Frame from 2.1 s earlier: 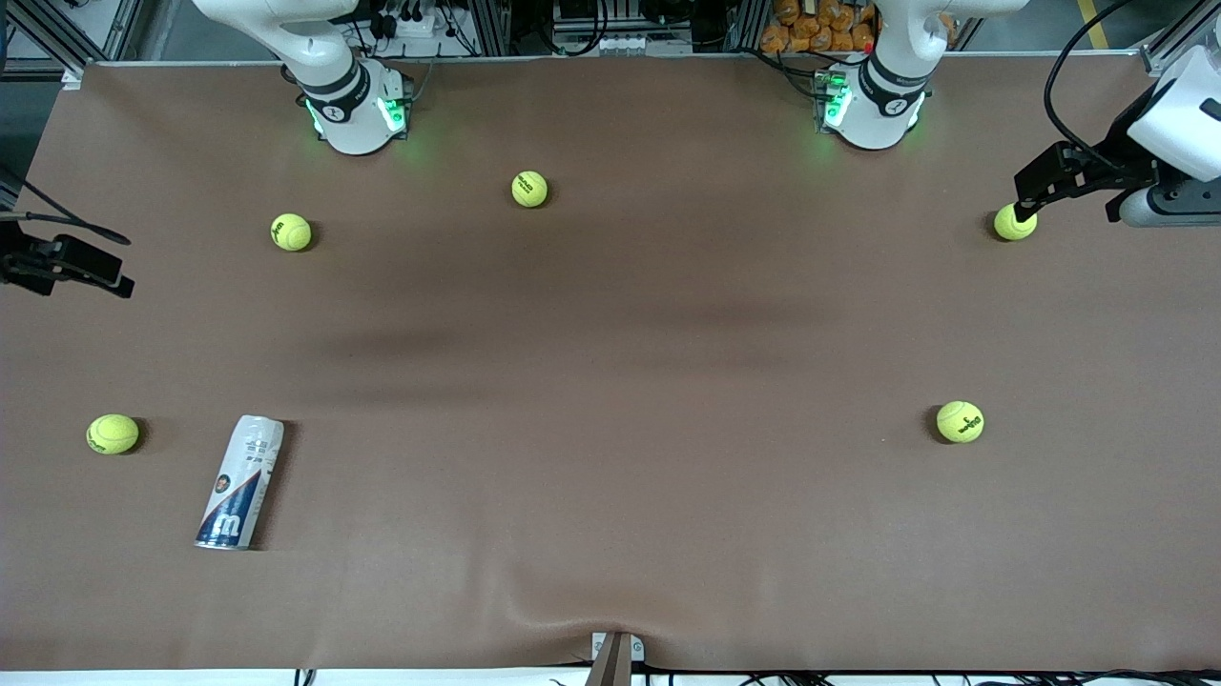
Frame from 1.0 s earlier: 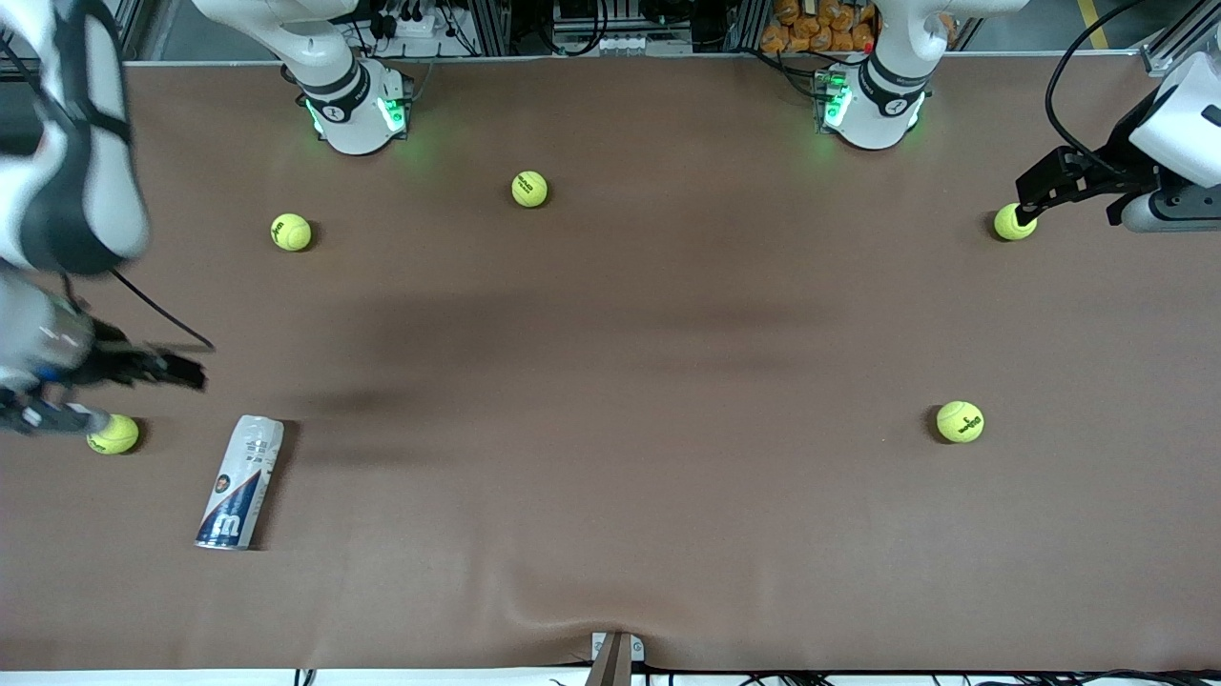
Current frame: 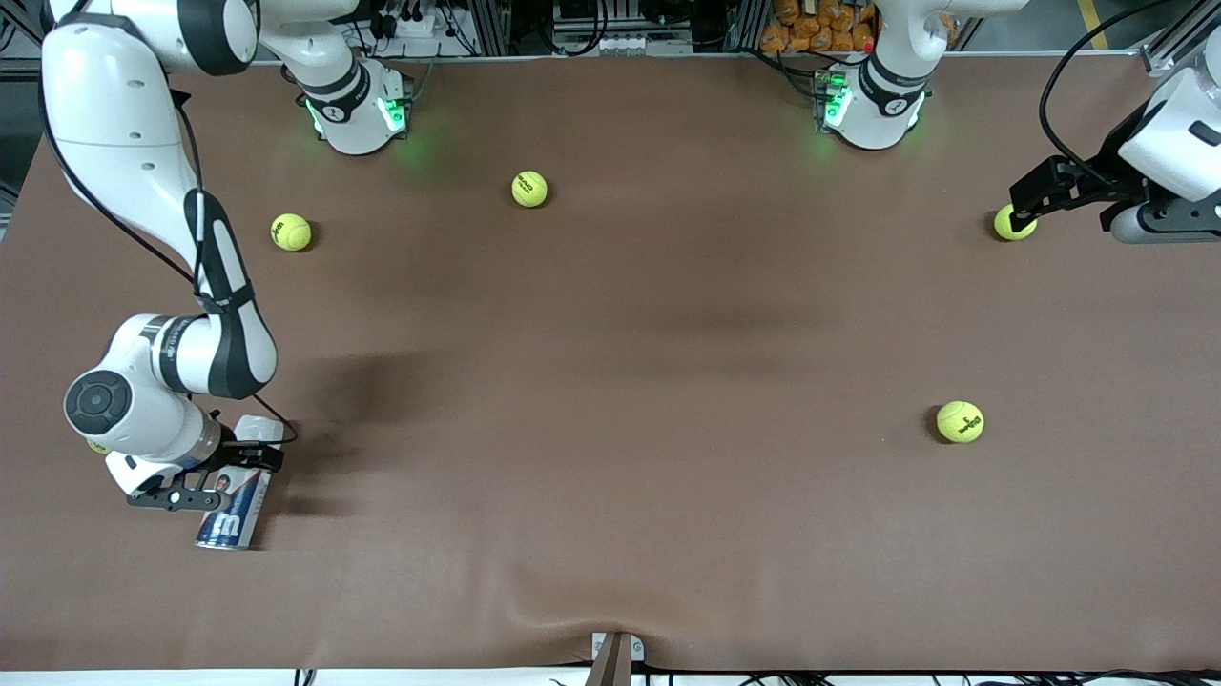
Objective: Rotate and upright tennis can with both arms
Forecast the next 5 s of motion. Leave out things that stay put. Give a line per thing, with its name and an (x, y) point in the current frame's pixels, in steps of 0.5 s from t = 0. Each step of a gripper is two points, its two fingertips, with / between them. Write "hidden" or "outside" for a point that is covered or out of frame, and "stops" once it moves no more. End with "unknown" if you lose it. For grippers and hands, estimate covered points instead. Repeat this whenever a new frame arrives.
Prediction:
white and blue tennis can: (240, 482) (238, 485) (227, 496) (263, 479) (481, 430) (597, 393) (617, 385) stops
robot's left gripper: (1016, 226)/(1099, 224) (1012, 228)/(1094, 226) (1011, 228)/(1094, 226) (1011, 233)/(1093, 231) (1012, 245)/(1092, 242) (998, 263)/(1075, 259) (977, 279)/(1050, 276) (943, 291)/(1004, 288) (865, 370)/(897, 356) (750, 412)/(767, 391) (701, 417)/(710, 401)
robot's right gripper: (217, 464)/(271, 467) (227, 464)/(274, 467) (220, 482)/(254, 476) (217, 463)/(253, 445) (473, 431)/(495, 401) (578, 408)/(587, 372) (604, 403)/(605, 364) (616, 400)/(617, 352) (460, 432)/(491, 377) (193, 417)/(256, 376) (68, 292)/(142, 287)

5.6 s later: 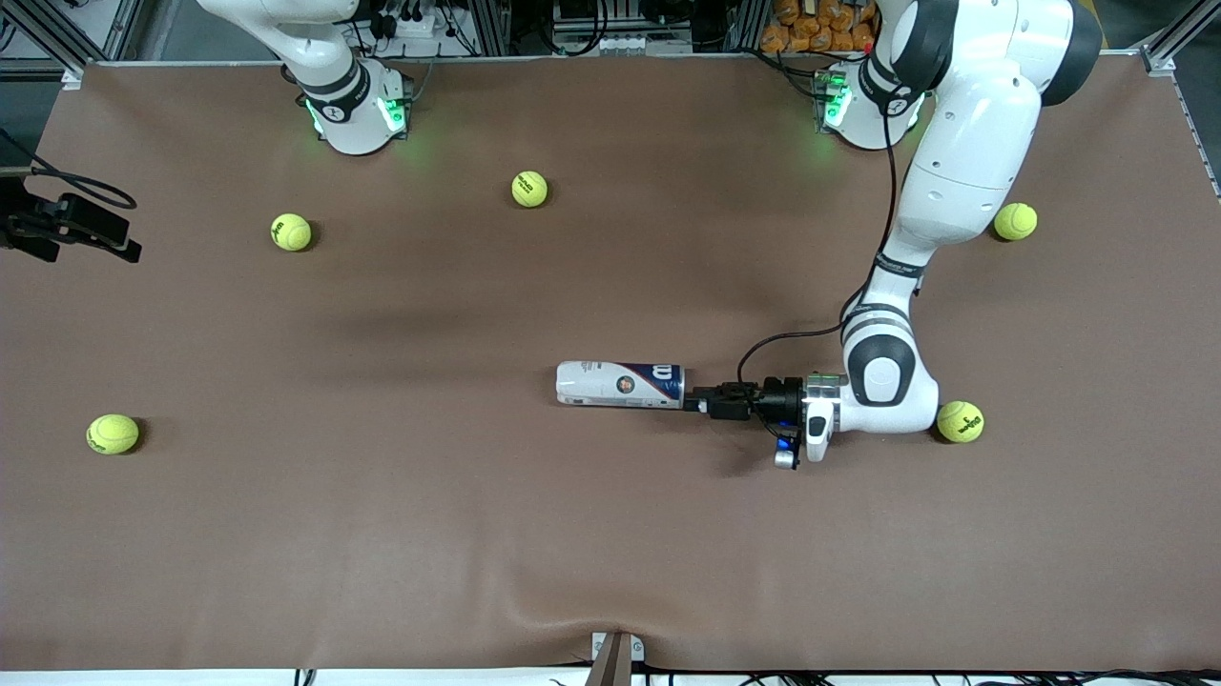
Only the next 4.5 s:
white and blue tennis can: (620, 385) (620, 385) (614, 384) (610, 371) (603, 344) (605, 334) stops
robot's left gripper: (683, 404)/(692, 393) (670, 396)/(675, 390) (655, 395)/(656, 394) (645, 378)/(646, 377) (614, 345)/(616, 344) (598, 329)/(601, 329) (582, 318)/(589, 317) (558, 325)/(606, 318) (642, 329)/(710, 310) (875, 323)/(948, 298)
robot's right gripper: (60, 255)/(136, 256) (39, 246)/(119, 246) (14, 240)/(96, 244) (7, 252)/(91, 257) stops

